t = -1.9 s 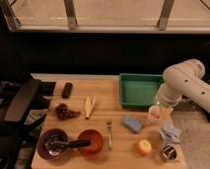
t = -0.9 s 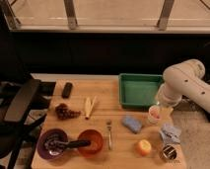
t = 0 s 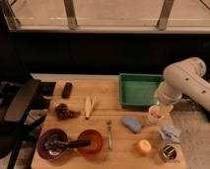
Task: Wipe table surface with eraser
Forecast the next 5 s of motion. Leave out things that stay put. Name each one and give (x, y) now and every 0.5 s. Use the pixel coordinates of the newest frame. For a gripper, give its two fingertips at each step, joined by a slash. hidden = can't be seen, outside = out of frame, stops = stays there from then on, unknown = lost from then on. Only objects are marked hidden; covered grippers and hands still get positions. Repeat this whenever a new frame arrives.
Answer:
robot's right gripper: (161, 117)/(154, 97) (143, 109)/(132, 92) (135, 109)/(122, 93) (133, 106)/(120, 90) (119, 91)/(106, 79) (105, 86)/(92, 75) (100, 86)/(86, 75) (98, 85)/(84, 75) (87, 83)/(73, 75) (80, 85)/(65, 79) (76, 88)/(61, 82)

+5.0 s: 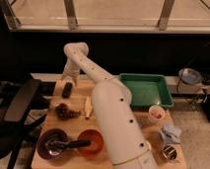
black eraser: (67, 90) (67, 90) (67, 90) (67, 90) (67, 90) (68, 90) (69, 91) (78, 92) (87, 93) (89, 93) (88, 92)
robot's right gripper: (76, 88)/(61, 82) (77, 88)/(62, 82) (73, 90)/(58, 86) (76, 93)/(61, 90) (75, 95)/(60, 91) (70, 97)/(60, 95) (66, 96)/(65, 96) (74, 95)/(73, 94) (86, 98)/(85, 97) (88, 98)/(87, 98) (90, 97)/(89, 96)

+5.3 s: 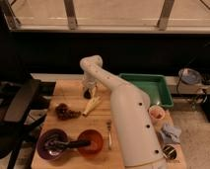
black eraser: (88, 91) (82, 92) (83, 96) (86, 95) (82, 92) (77, 90) (82, 98) (90, 96) (89, 94) (82, 95) (83, 97)
robot's right gripper: (87, 96)/(86, 96) (80, 95)/(79, 94) (81, 102)/(80, 101) (89, 97)/(88, 97) (84, 93)/(83, 93) (77, 95)/(76, 95) (81, 103)/(80, 103) (90, 101)/(88, 101) (88, 99)/(87, 99) (81, 99)/(80, 99) (83, 104)/(82, 104)

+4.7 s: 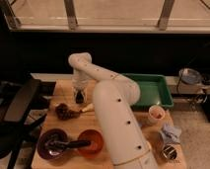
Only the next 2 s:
black eraser: (80, 96) (86, 98) (81, 93) (78, 93) (76, 98)
robot's right gripper: (80, 102)/(78, 101) (86, 103)/(84, 103) (85, 97)/(84, 97) (74, 97)/(72, 97) (75, 103)/(74, 103)

